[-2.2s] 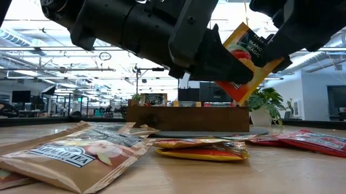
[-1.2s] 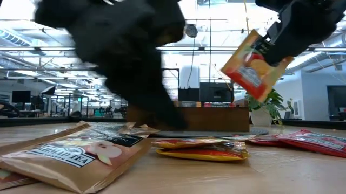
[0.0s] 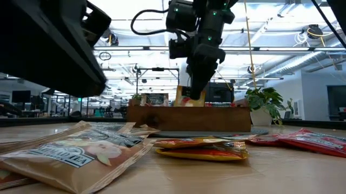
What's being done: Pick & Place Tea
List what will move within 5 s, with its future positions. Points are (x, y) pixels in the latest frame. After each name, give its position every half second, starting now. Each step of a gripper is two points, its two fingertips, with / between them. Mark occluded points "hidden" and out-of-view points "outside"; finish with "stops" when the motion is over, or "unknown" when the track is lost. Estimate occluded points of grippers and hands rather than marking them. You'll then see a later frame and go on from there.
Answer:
yellow mango tea packet: (190, 102) (188, 101) (188, 105) (188, 108) (189, 112) (189, 114) (189, 114) (189, 114) (189, 114) hidden (188, 114)
tan vanilla apple tea packet: (81, 154) (81, 154) (81, 154) (81, 154) (81, 154) (81, 154) (81, 154) (81, 154) (107, 153) (139, 149) (145, 147)
tan vanilla apple tea packet: (46, 144) (46, 144) (46, 144) (46, 144) (46, 144) (46, 144) (46, 144) (46, 144) (57, 146) (68, 149) (71, 150)
left gripper: (101, 91)/(103, 84) (104, 90)/(107, 84) (105, 91)/(108, 84) outside outside outside (3, 97)/(15, 86) (3, 142)/(13, 131) (36, 170)/(42, 158) (75, 163)/(81, 154) (79, 162)/(85, 151)
right gripper: (194, 98)/(196, 95) (193, 97)/(195, 95) (191, 96)/(194, 94) (222, 87)/(226, 85) (253, 79)/(258, 76) (254, 71)/(259, 68) (211, 66)/(215, 63) (173, 77)/(177, 75) (158, 97)/(164, 99) (171, 119)/(177, 117) (182, 131)/(189, 129)

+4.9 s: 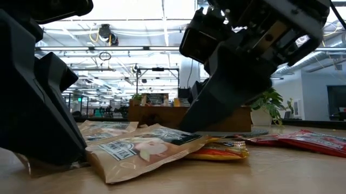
tan vanilla apple tea packet: (143, 149) (154, 141) (145, 138) (162, 165) (157, 171) (153, 176) (149, 180) stops
tan vanilla apple tea packet: (69, 150) (76, 149) (75, 150) (64, 153) (66, 153) (68, 153) (69, 153) (62, 156) (54, 159) stops
tan vanilla apple tea packet: (105, 133) (105, 133) (105, 133) (105, 133) (105, 133) (105, 133) (107, 133) (113, 131) (120, 129) (123, 129) (126, 127)
tan vanilla apple tea packet: (104, 131) (104, 131) (104, 131) (104, 131) (104, 131) (104, 131) (105, 131) (111, 128) (118, 126) (121, 126) (124, 127)
yellow mango tea packet: (190, 142) (188, 144) (183, 144) hidden hidden hidden (170, 145) stops
left gripper: (79, 162)/(84, 152) (81, 163)/(88, 149) (77, 164)/(85, 145) (106, 151)/(112, 142) (91, 141)/(97, 133) (77, 130)/(83, 125) (67, 123)/(73, 119) (77, 131)/(83, 127) (87, 139)/(92, 135) (93, 142)/(98, 138) (92, 136)/(98, 131)
right gripper: (182, 129)/(188, 127) (183, 136)/(192, 136) (178, 131)/(188, 131) (175, 131)/(184, 130) (165, 121)/(170, 127) (156, 111)/(157, 124) (148, 102)/(146, 122) (150, 101)/(147, 124) (151, 100)/(149, 126) (147, 102)/(147, 127) (147, 113)/(148, 128)

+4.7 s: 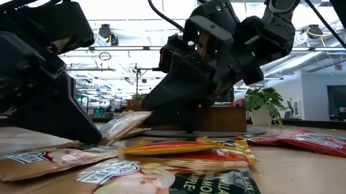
tan vanilla apple tea packet: (124, 129) (128, 126) (131, 123) (135, 74) (138, 73) (142, 78) (146, 83) (149, 88) (148, 89) (148, 91) (147, 93)
tan vanilla apple tea packet: (122, 127) (126, 128) (130, 129) (138, 95) (143, 97) (147, 99) (152, 101) (156, 102) (157, 104) (166, 115) (170, 142)
yellow mango tea packet: (168, 148) (169, 146) (170, 144) (178, 150) (178, 150) (178, 150) (178, 150) (178, 150) (178, 150) (178, 150) (175, 150)
left gripper: (94, 142)/(99, 137) (91, 131)/(97, 127) (88, 121)/(94, 116) (115, 43)/(111, 38) (114, 54)/(114, 41) (114, 63)/(116, 51) (115, 71)/(119, 62) (116, 80)/(122, 72) (127, 79)/(135, 70) (132, 85)/(135, 79) (130, 87)/(134, 82)
right gripper: (144, 103)/(145, 126) (149, 119)/(151, 129) (155, 135)/(157, 132) (166, 101)/(169, 98) (169, 102)/(171, 99) (173, 107)/(175, 103) (178, 111)/(179, 107) (182, 115)/(183, 110) (183, 116)/(183, 112) (192, 124)/(186, 118) (195, 116)/(185, 112)

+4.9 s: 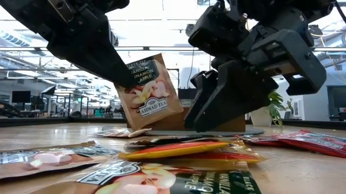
tan vanilla apple tea packet: (148, 92) (145, 98) (149, 94) (158, 84) (159, 82) (155, 80) (145, 46) (148, 57) (153, 79) (153, 88) (155, 98)
left gripper: (130, 86)/(134, 81) (128, 91)/(132, 86) (133, 87)/(136, 82) (142, 77)/(145, 72) (142, 75)/(146, 71) (113, 80)/(116, 74) (35, 54)/(39, 48) (15, 48)/(19, 42) (24, 54)/(27, 47) (25, 58)/(29, 52) (31, 62)/(34, 55)
right gripper: (198, 128)/(187, 124) (179, 69)/(179, 66) (168, 52)/(176, 53) (163, 63)/(176, 69) (162, 63)/(168, 63) (162, 61)/(167, 61) (152, 34)/(155, 34) (154, 48)/(157, 47) (159, 71)/(161, 68) (160, 80)/(162, 78) (161, 90)/(163, 88)

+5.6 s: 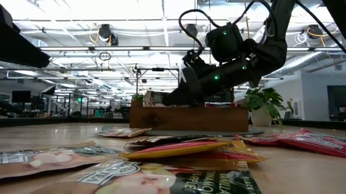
left gripper: (44, 65)/(48, 58) (44, 65)/(48, 58) (50, 65)/(54, 58) (75, 67)/(78, 60) (75, 72)/(79, 65) (109, 66)/(114, 59) (152, 58)/(158, 49) (177, 53)/(184, 43) outside outside outside
right gripper: (163, 101)/(165, 99) (163, 93)/(166, 92) (171, 63)/(175, 64) (189, 62)/(193, 60) (158, 89)/(161, 88) (202, 75)/(206, 73) (265, 50)/(270, 48) (303, 35)/(308, 32) outside outside outside

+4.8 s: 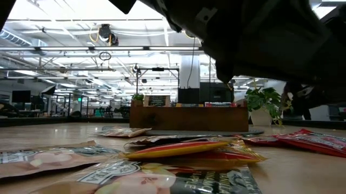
red tea packet: (317, 143) (317, 143) (317, 143) (317, 143) (319, 141) (319, 140) (316, 138) (310, 105) (249, 73) (233, 87) (221, 99)
left gripper: outside (332, 120)/(338, 112) (331, 128)/(336, 122) (323, 131)/(329, 125) (316, 143)/(322, 137) (315, 143)/(321, 137) (312, 142)/(318, 136) (271, 96)/(276, 90) (174, 74)/(181, 68) (176, 74)/(183, 68) (178, 74)/(185, 68)
right gripper: outside (338, 117)/(331, 112) (335, 125)/(327, 121) (330, 127)/(319, 123) (328, 127)/(314, 127) (326, 127)/(314, 130) (324, 126)/(314, 133) (319, 92)/(322, 91) (255, 62)/(258, 61) (238, 79)/(241, 77) (224, 93)/(227, 91)

